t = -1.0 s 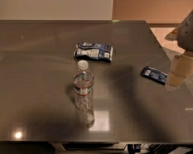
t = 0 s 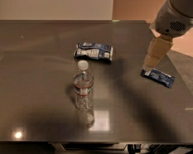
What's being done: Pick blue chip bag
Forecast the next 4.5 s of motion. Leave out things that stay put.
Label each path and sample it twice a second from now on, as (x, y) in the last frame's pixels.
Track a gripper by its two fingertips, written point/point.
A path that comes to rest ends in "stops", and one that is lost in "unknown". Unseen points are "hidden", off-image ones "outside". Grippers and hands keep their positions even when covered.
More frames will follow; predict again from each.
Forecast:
blue chip bag: (93, 52) (93, 52) (93, 52) (93, 52) (93, 52) (92, 52) (91, 51) (91, 49) (92, 47) (94, 41)
robot gripper: (146, 70)/(150, 28) (129, 60)/(136, 25) (115, 57)/(124, 27) (107, 58)/(117, 32) (98, 61)/(107, 38) (95, 61)/(103, 42) (95, 58)/(100, 45) (98, 54)/(100, 47) (100, 51)/(102, 45) (103, 46)/(105, 40)

